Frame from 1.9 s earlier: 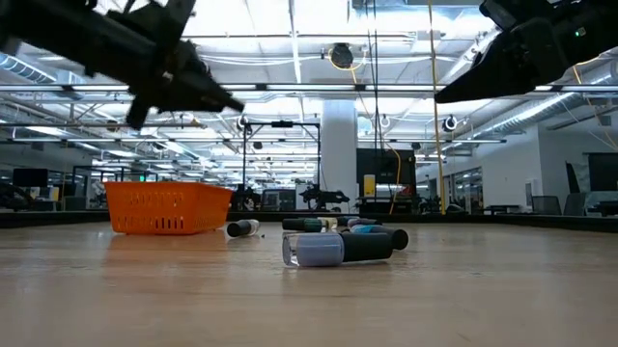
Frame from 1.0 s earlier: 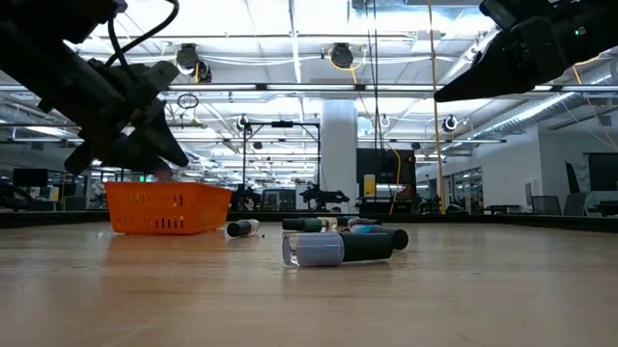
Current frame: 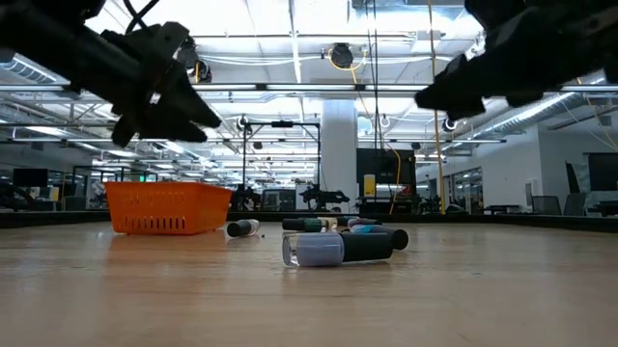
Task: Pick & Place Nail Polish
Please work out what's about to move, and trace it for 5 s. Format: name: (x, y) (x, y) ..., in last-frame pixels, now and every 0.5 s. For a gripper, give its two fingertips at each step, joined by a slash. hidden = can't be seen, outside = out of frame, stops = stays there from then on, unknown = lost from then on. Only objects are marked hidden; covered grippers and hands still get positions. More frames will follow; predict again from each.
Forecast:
lavender nail polish bottle: (337, 249) (331, 242) (319, 245) (300, 248) (299, 248) (299, 248) (298, 248) (292, 232) (295, 153) (311, 100) (297, 118)
robot's left gripper: (211, 138)/(222, 124) (238, 78)/(247, 58) (239, 77)/(247, 58) (239, 78)/(247, 59) (238, 80)/(247, 61) (238, 81)/(246, 62) (237, 86)/(246, 68) (237, 86)/(246, 68) (237, 86)/(246, 68) (254, 96)/(263, 69) (305, 68)/(314, 38)
robot's right gripper: (437, 87)/(416, 99) (403, 219)/(370, 217) (380, 239)/(353, 232) (344, 216)/(325, 208) (345, 204)/(312, 195) (334, 228)/(303, 216) (341, 274)/(315, 258) (332, 267)/(318, 258) (326, 158)/(317, 151) (333, 95)/(331, 89) (328, 91)/(327, 87)

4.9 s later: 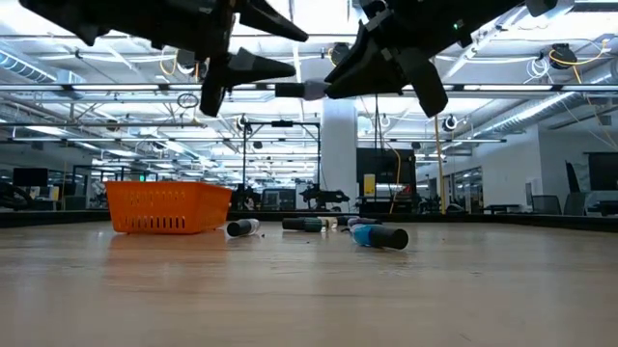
lavender nail polish bottle: (303, 91) (270, 228) (277, 232) stops
bright blue nail polish bottle: (379, 236) (379, 236) (379, 236) (378, 236) (377, 236) (371, 235) (363, 234) (357, 235) (363, 235) stops
pale pink nail polish bottle: (243, 227) (304, 225) stops
robot's left gripper: (300, 69)/(309, 39) (303, 83)/(314, 59) (301, 89)/(312, 67) (300, 94)/(311, 73) (300, 94)/(311, 71) (299, 97)/(310, 74) (298, 98)/(310, 76) (297, 101)/(309, 80) stops
robot's right gripper: (329, 92)/(328, 88) (331, 96)/(331, 94) (338, 136)/(335, 136) (401, 185)/(387, 188) (415, 245)/(393, 243) (437, 234)/(418, 229) (410, 215)/(392, 205) (406, 245)/(389, 239) (419, 250)/(399, 242) (419, 223)/(399, 215) (392, 253)/(373, 242)

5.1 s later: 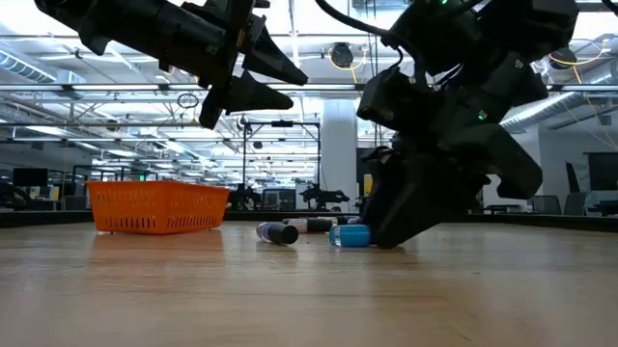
bright blue nail polish bottle: (364, 235) (365, 236) (383, 140) (374, 116) (368, 103) (369, 104) (369, 102) (368, 99) (349, 89) (332, 86) (320, 88)
robot's left gripper: (296, 104)/(307, 83) (296, 104)/(307, 83) (296, 105)/(307, 83) (297, 102)/(309, 79) (307, 109)/(322, 78) (345, 117)/(367, 70) (356, 112)/(383, 73) (362, 108)/(376, 87) (364, 95)/(368, 90) (313, 63)/(317, 65) (273, 96)/(277, 98)
robot's right gripper: (394, 259)/(375, 249) (390, 255)/(385, 252) (385, 145)/(384, 140) (368, 110)/(368, 106) (365, 108)/(365, 104) (369, 110)/(368, 106) (366, 102)/(366, 99) (365, 101)/(365, 97) (368, 105)/(369, 98) (405, 113)/(405, 109) (401, 121)/(403, 117)

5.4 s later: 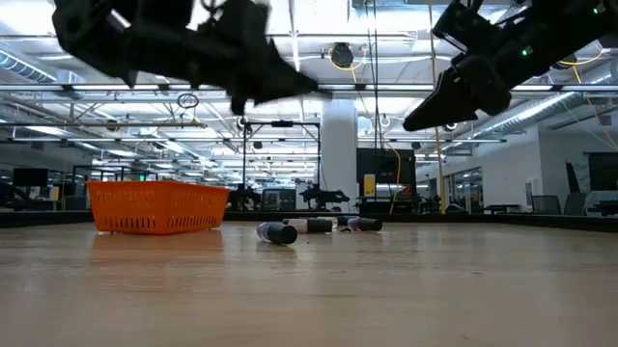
bright blue nail polish bottle: (311, 91) hidden hidden hidden hidden hidden (236, 70) hidden hidden hidden hidden
orange plastic basket: (157, 207) (157, 207) (157, 207) (157, 207) (157, 207) (157, 207) (157, 207) (157, 207) (160, 207) (174, 207) (188, 207)
robot's left gripper: (315, 87)/(318, 84) outside outside outside outside outside (240, 71)/(244, 68) (190, 153)/(195, 150) (190, 195)/(196, 194) (188, 209)/(206, 207) (227, 191)/(247, 180)

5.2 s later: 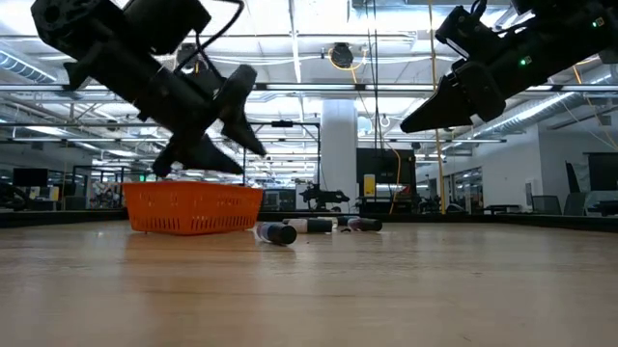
mauve nail polish bottle: (365, 225) (365, 225) (365, 225) (365, 225) (365, 225) (363, 225) (360, 225) (365, 202) (381, 156) (396, 111) (388, 96)
robot's left gripper: (247, 173)/(266, 157) (271, 139)/(287, 115) (271, 139)/(287, 115) (271, 139)/(287, 115) (271, 139)/(287, 115) (271, 139)/(287, 115) (271, 139)/(287, 115) (271, 139)/(287, 115) (271, 140)/(287, 118) (296, 110)/(306, 79) (316, 89)/(326, 56)
robot's right gripper: (401, 126)/(403, 122) (401, 126)/(403, 122) (397, 115)/(396, 117) (378, 174)/(382, 174) (370, 225)/(379, 220) (368, 229)/(375, 225) (372, 233)/(375, 230) (370, 222)/(370, 220) (397, 140)/(396, 137) (406, 116)/(404, 110) (396, 103)/(394, 97)

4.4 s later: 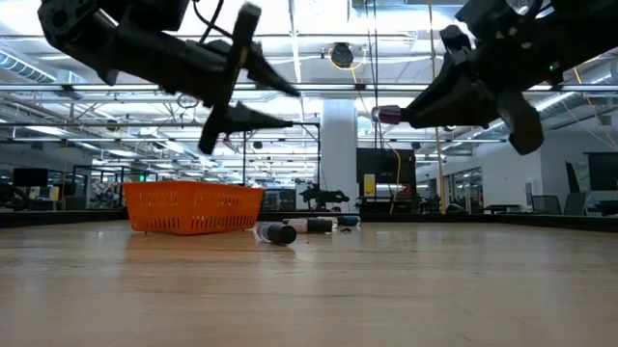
mauve nail polish bottle: (398, 115) (388, 96) (388, 93) (388, 91) (388, 89) (387, 88) (363, 78) (339, 68) hidden hidden hidden
robot's left gripper: (288, 125)/(301, 97) (311, 86)/(320, 52) (358, 89)/(371, 58) (357, 104)/(372, 75) (384, 106)/(399, 75) (386, 105)/(401, 75) (393, 93)/(397, 86) (342, 78)/(345, 75) (340, 32)/(340, 32) (329, 55)/(330, 54) outside
robot's right gripper: (409, 119)/(407, 114) (396, 103)/(394, 98) (395, 99)/(394, 94) (394, 95)/(392, 89) (393, 94)/(392, 88) (393, 94)/(392, 89) (394, 96)/(393, 91) (402, 92)/(404, 83) (411, 98)/(415, 93) (413, 103)/(417, 98) (413, 104)/(417, 99)

